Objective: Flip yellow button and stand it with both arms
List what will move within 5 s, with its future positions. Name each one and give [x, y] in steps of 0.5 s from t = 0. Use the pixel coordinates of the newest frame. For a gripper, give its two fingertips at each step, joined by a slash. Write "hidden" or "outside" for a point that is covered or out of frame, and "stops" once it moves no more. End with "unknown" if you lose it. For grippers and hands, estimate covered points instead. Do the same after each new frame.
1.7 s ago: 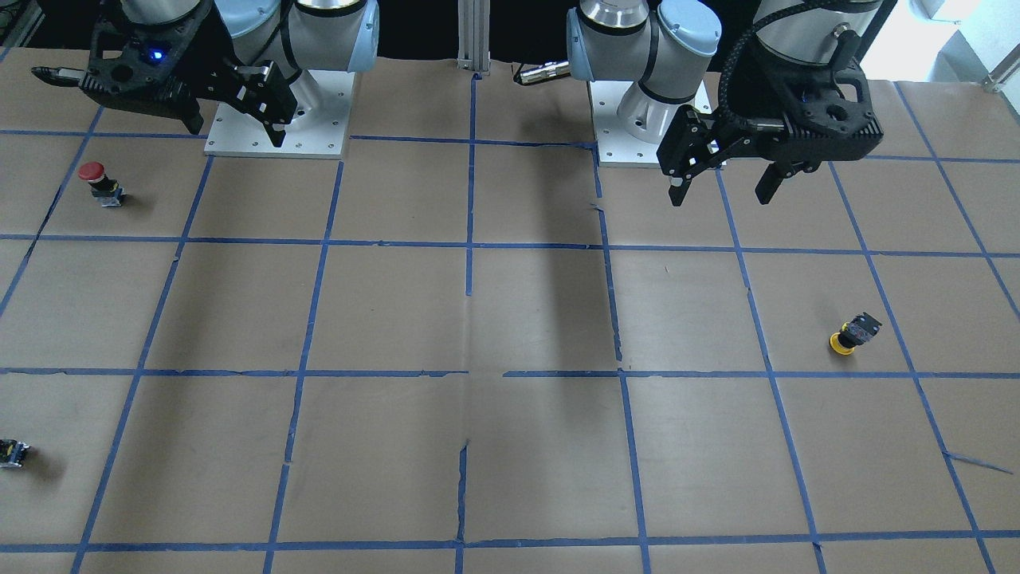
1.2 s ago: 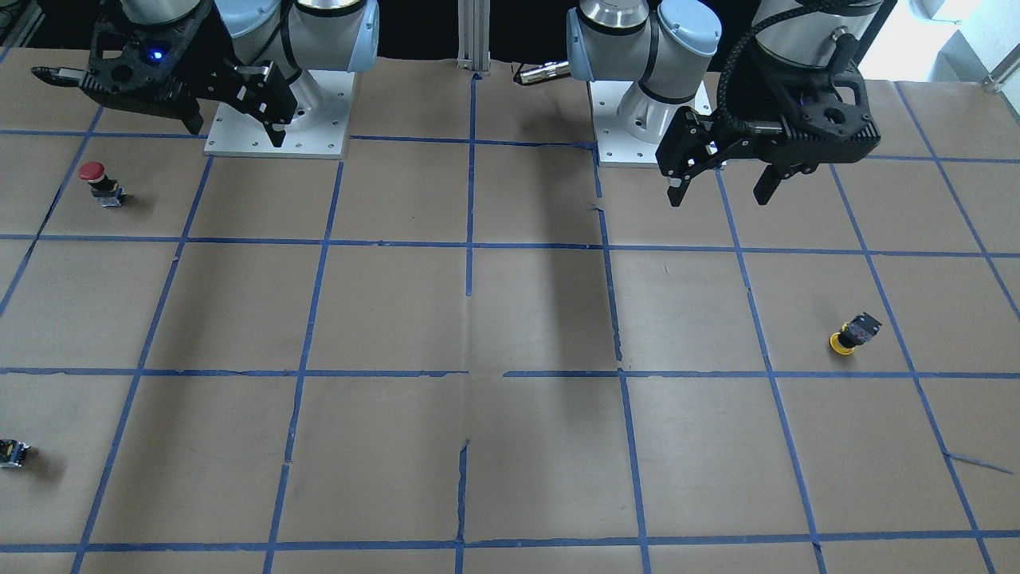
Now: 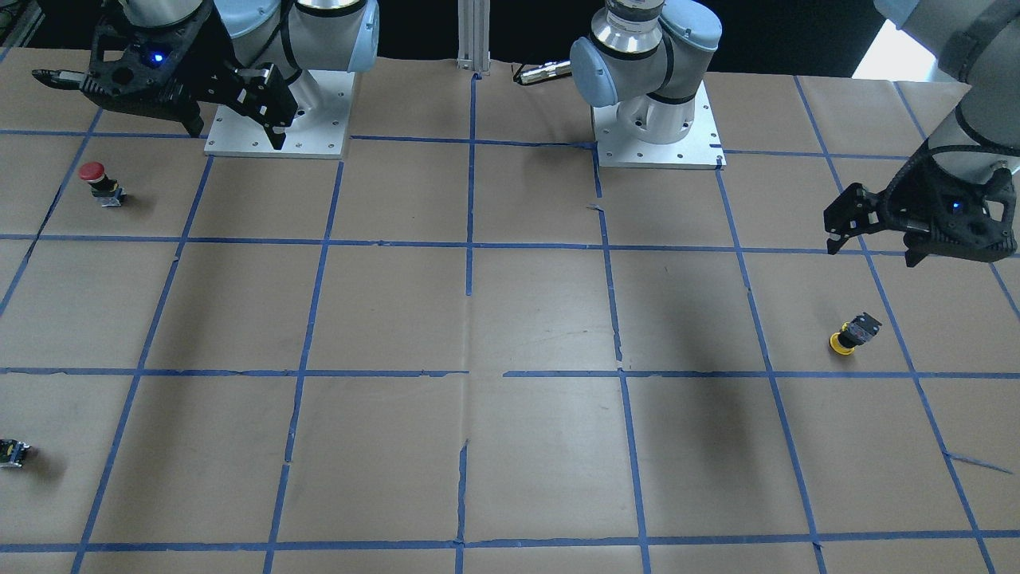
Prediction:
robot's left gripper: [902, 261]/[830, 250] [913, 281]/[845, 268] [921, 293]/[859, 277] [928, 321]/[870, 295] [905, 332]/[852, 302] [895, 338]/[845, 308] [890, 339]/[841, 308] [888, 335]/[840, 305] [881, 340]/[834, 311] [875, 337]/[840, 316] [875, 332]/[851, 318]
robot's right gripper: [278, 144]/[203, 133] [277, 145]/[203, 133] [278, 146]/[204, 134] [274, 148]/[199, 135] [272, 148]/[197, 135] [272, 148]/[196, 135] [263, 155]/[187, 142] [268, 146]/[192, 133] [282, 123]/[209, 113] [280, 116]/[207, 106] [283, 85]/[209, 74]

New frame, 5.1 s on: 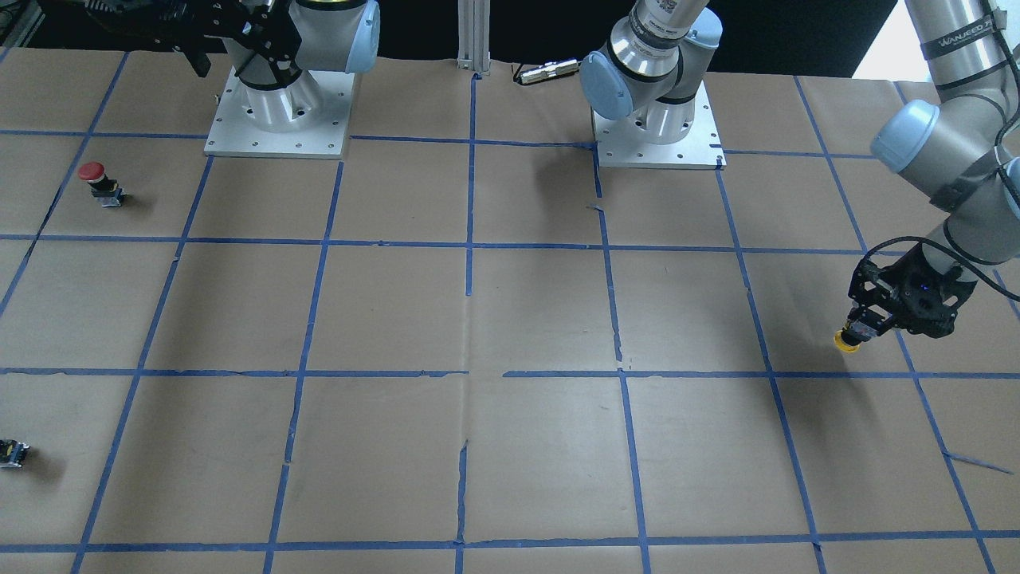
yellow push button: [857, 332] [754, 271] [650, 211] [570, 152] [490, 93] [441, 56] [442, 56] [443, 57] [444, 57] [444, 55] [433, 58]
robot's left gripper: [873, 330]/[850, 316] [798, 294]/[778, 277] [670, 216]/[661, 192] [533, 111]/[530, 77] [465, 69]/[464, 28] [458, 64]/[457, 23] [458, 65]/[457, 24] [458, 66]/[457, 25] [460, 67]/[459, 26] [462, 68]/[462, 27] [462, 65]/[461, 11]
robot's right gripper: [283, 84]/[209, 74] [275, 109]/[200, 98] [289, 184]/[219, 170] [335, 212]/[301, 185] [350, 182]/[342, 147] [386, 135]/[379, 102] [409, 119]/[396, 87] [418, 99]/[405, 69] [421, 94]/[409, 66] [426, 87]/[419, 72] [426, 87]/[419, 73]

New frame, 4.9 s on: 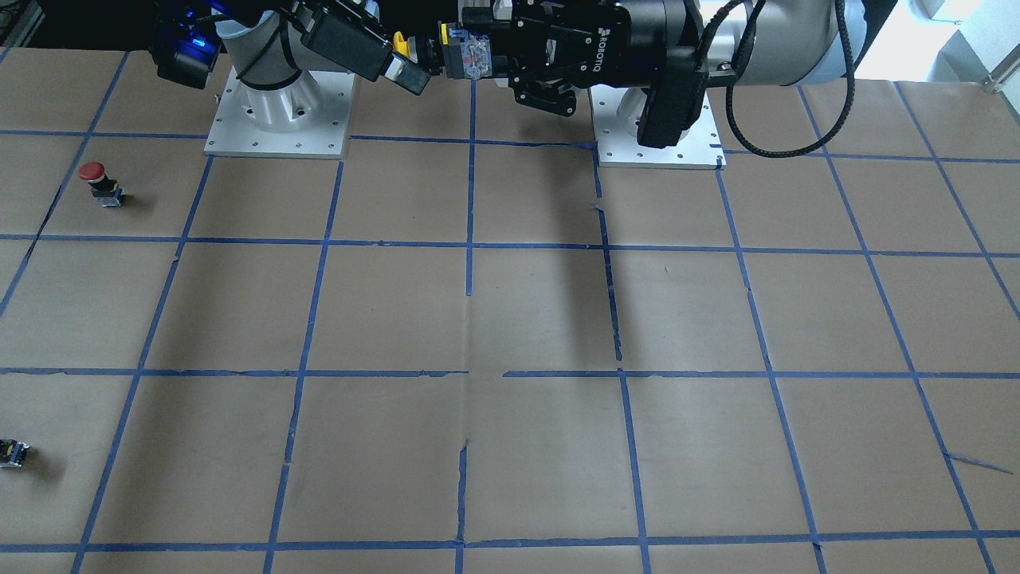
yellow push button: [443, 53] [373, 88] [303, 124] [234, 160] [174, 201] [114, 242] [65, 277] [63, 290] [61, 303] [59, 309] [57, 314]
robot's left gripper: [462, 64]/[461, 17] [477, 82]/outside [562, 129]/[562, 46] [643, 186]/[624, 121] [725, 225]/[677, 187] [806, 228]/[743, 211] [851, 224]/[778, 221] [793, 227]/[716, 228] [724, 220]/[646, 217] [737, 218]/[659, 216] [738, 222]/[659, 221]
robot's right gripper: [426, 86]/[419, 73] [416, 94]/[410, 80] [334, 147]/[324, 137] [223, 180]/[200, 179] [150, 232]/[120, 240] [93, 272]/[61, 283] [80, 279]/[49, 293] [78, 291]/[52, 308] [78, 300]/[53, 317] [72, 299]/[49, 316] [80, 289]/[36, 319]

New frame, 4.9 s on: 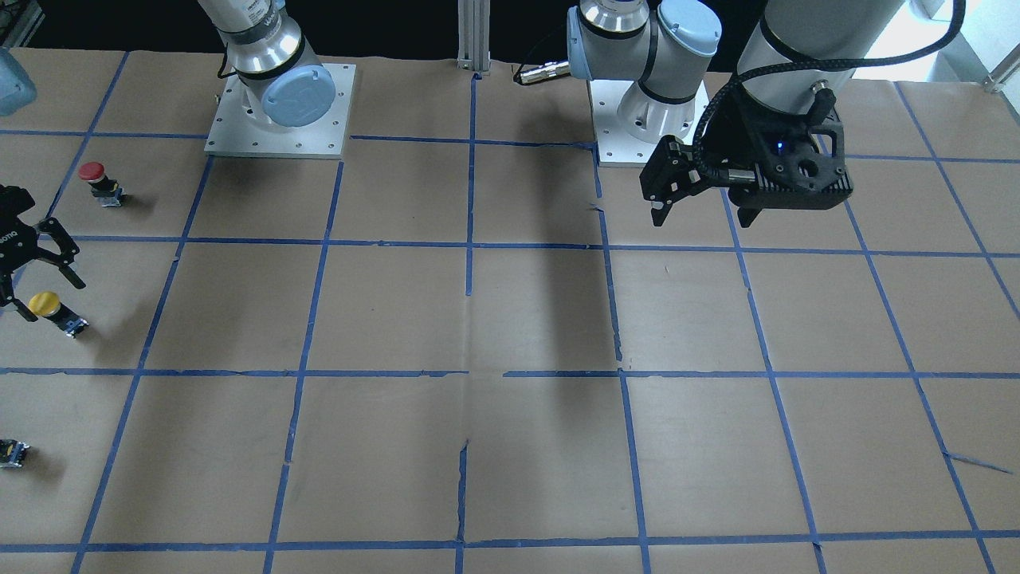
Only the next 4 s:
robot's right gripper: [79, 291]/[39, 318] [70, 277]/[7, 312] [32, 251]/outside [40, 235]/outside [153, 219]/[90, 194] [272, 175]/[206, 143] [288, 160]/[216, 137] [292, 152]/[215, 138] [295, 151]/[219, 139]

